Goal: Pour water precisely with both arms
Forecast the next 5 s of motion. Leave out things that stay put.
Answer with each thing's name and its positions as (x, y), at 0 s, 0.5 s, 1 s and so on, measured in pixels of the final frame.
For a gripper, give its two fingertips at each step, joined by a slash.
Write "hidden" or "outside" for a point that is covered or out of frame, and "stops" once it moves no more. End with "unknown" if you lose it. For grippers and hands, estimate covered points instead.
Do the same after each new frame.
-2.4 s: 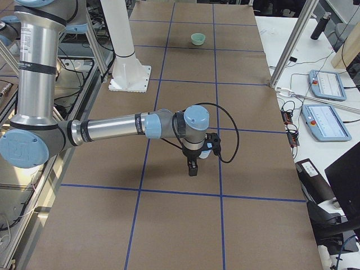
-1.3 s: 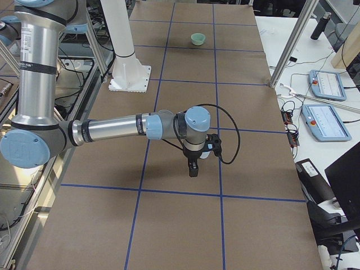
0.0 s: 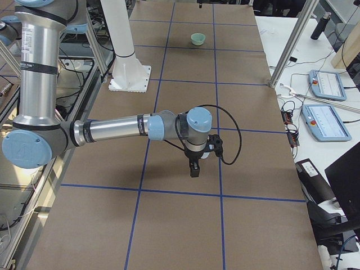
pale green bowl: (198, 39) (198, 39) (198, 39) (198, 39) (198, 39) (199, 41) (200, 45) (197, 59) (194, 72) (192, 76) (192, 77)
robot's left gripper: (201, 5)/(200, 10) (200, 19)/(199, 24) (201, 28)/(200, 33) (199, 32)/(198, 36) (198, 35)/(197, 37) (197, 37)/(197, 37) (200, 42)/(200, 42) (194, 60)/(194, 60) (192, 72)/(192, 72) stops

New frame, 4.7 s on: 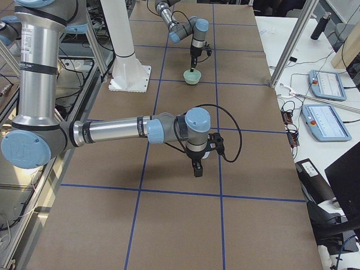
robot's left gripper: (192, 72)/(192, 73) (191, 72)/(191, 73) (192, 68)/(192, 73) (196, 59)/(197, 63) (197, 54)/(198, 58) stops
robot's right gripper: (193, 157)/(197, 175) (193, 157)/(197, 175) (193, 157)/(197, 174) (192, 153)/(197, 171) (195, 150)/(203, 165) (192, 148)/(201, 162) (188, 146)/(197, 159) (190, 146)/(198, 159) (192, 147)/(199, 161) (195, 147)/(202, 160) (196, 147)/(203, 160)

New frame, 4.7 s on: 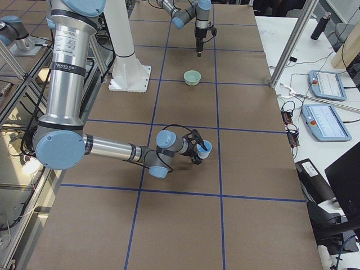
light blue cup: (204, 150) (204, 150) (205, 150) (205, 150) (206, 149) (206, 149) (206, 149) (207, 136) (208, 115) (209, 93) (200, 84)
robot's left gripper: (197, 53)/(199, 57) (197, 53)/(199, 57) (198, 53)/(199, 57) (198, 53)/(199, 57) (198, 53)/(199, 57) (198, 53)/(199, 57) (198, 53)/(199, 57) (197, 52)/(199, 56) (199, 49)/(201, 53) (207, 42)/(208, 45) (214, 32)/(215, 36)
robot's right gripper: (195, 147)/(202, 160) (198, 148)/(205, 160) (199, 150)/(206, 162) (201, 149)/(208, 160) (202, 147)/(209, 159) (203, 144)/(210, 156) (203, 145)/(211, 155) (206, 141)/(212, 149) (214, 119)/(220, 127) (209, 90)/(215, 96) (193, 75)/(199, 80)

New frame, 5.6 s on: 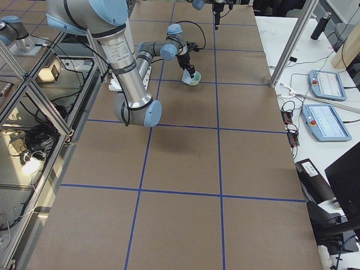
light blue cup: (188, 76) (186, 74) (187, 74) (188, 73) (189, 73) (189, 72) (188, 72) (194, 80) (204, 94) (212, 109) (206, 121)
robot's left gripper: (215, 27)/(216, 30) (215, 26)/(216, 30) (215, 26)/(215, 30) (214, 26)/(215, 30) (214, 26)/(215, 30) (214, 26)/(215, 30) (214, 27)/(214, 30) (215, 24)/(216, 28) (216, 20)/(218, 23) (217, 14)/(218, 18) (217, 12)/(218, 16)
robot's right gripper: (185, 75)/(191, 79) (184, 75)/(191, 77) (184, 75)/(191, 77) (185, 76)/(193, 77) (186, 75)/(194, 76) (187, 73)/(195, 73) (187, 71)/(194, 72) (191, 72)/(195, 76) (206, 83)/(210, 89) (213, 113)/(216, 122) (207, 139)/(211, 150)

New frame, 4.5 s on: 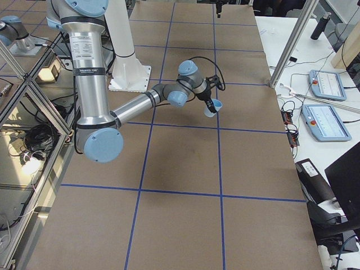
light blue cup: (213, 107) (207, 120) (201, 132) (195, 145) (194, 147) (192, 148) (190, 150) (188, 152) stops
robot's left gripper: (217, 14)/(218, 18) (217, 12)/(218, 16) (217, 12)/(218, 16) (217, 12)/(218, 16) (217, 12)/(218, 16) (217, 12)/(218, 16) (217, 12)/(218, 16) (217, 12)/(218, 16) (217, 12)/(218, 15) (209, 23)/(210, 27) (195, 46)/(195, 51)
robot's right gripper: (213, 109)/(216, 118) (208, 137)/(212, 147) (199, 145)/(204, 155) (193, 142)/(198, 151) (191, 144)/(197, 153) (190, 146)/(196, 155) (188, 146)/(195, 158) (183, 149)/(191, 162) (175, 153)/(183, 166) (172, 157)/(179, 172) (182, 167)/(189, 183)

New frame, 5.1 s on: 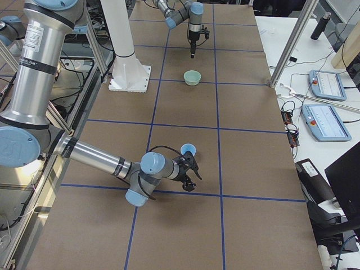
pale green bowl: (192, 78) (192, 78) (192, 78) (192, 78) (194, 67) (198, 51) (197, 36) (195, 29) stops
robot's left gripper: (192, 52)/(192, 57) (190, 66)/(191, 73) (191, 71)/(191, 75) (191, 73)/(191, 74) (195, 66)/(195, 67) (199, 46)/(199, 46) (198, 30)/(198, 30) (195, 26)/(195, 26) stops
robot's right gripper: (187, 169)/(194, 185) (200, 172)/(207, 189) (202, 172)/(209, 189) (202, 172)/(209, 189) (205, 169)/(212, 187) (211, 160)/(218, 178) (221, 156)/(228, 174) (222, 154)/(229, 172) stops

